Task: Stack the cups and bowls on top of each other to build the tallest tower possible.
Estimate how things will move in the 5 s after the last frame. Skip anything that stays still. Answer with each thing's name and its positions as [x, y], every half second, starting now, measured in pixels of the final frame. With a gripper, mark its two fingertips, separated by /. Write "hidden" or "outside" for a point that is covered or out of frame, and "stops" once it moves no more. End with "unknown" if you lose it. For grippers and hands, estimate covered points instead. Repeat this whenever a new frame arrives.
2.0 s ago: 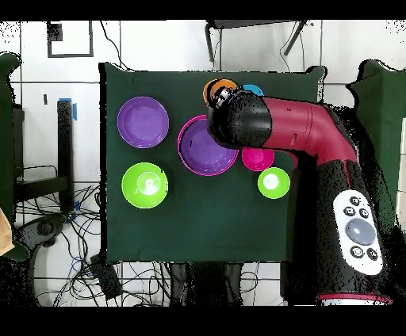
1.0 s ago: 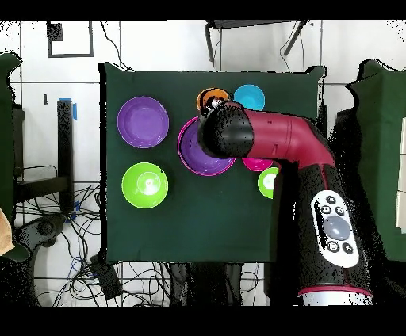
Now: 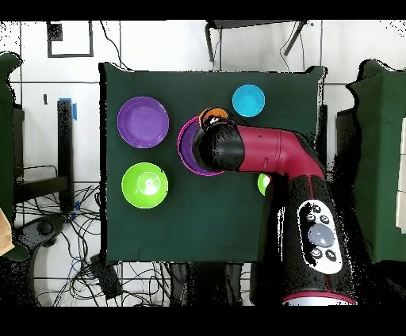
small orange cup: [214, 122] [216, 126] [209, 131] [209, 130] [210, 132] [205, 139] [203, 142] [208, 142] [213, 149] [215, 146] [216, 147]
gripper: [228, 126]/[228, 126] [228, 130]/[228, 130] [221, 137]/[221, 137] [221, 131]/[221, 131] [223, 135]/[223, 135] [215, 143]/[215, 143] [214, 146]/[214, 146] [220, 145]/[220, 145] [215, 142]/[227, 147] stops

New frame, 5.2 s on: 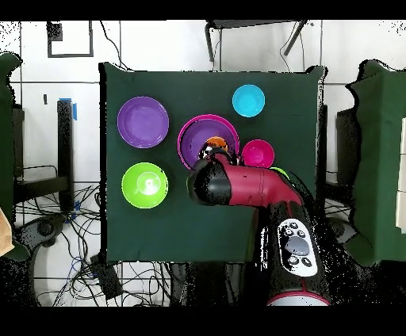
gripper: [216, 145]/[228, 150] [224, 141]/[236, 147] [229, 141]/[242, 148] [228, 136]/[240, 143] [232, 115]/[245, 122] [244, 86]/[256, 94] [242, 60]/[254, 69] [224, 54]/[235, 61] [226, 61]/[237, 67] [240, 71]/[252, 75] [238, 83]/[250, 87]

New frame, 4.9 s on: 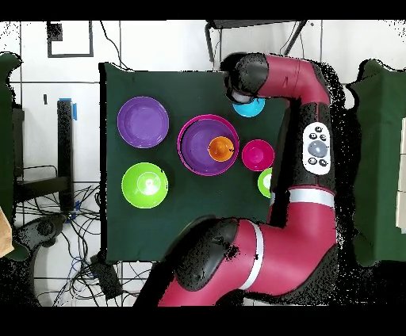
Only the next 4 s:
gripper: [238, 83]/[250, 87] [234, 90]/[246, 94] [233, 98]/[245, 101] [227, 108]/[239, 111] [226, 107]/[237, 111] [226, 106]/[237, 109] [230, 106]/[242, 109] [234, 105]/[245, 108] [244, 101]/[244, 101]

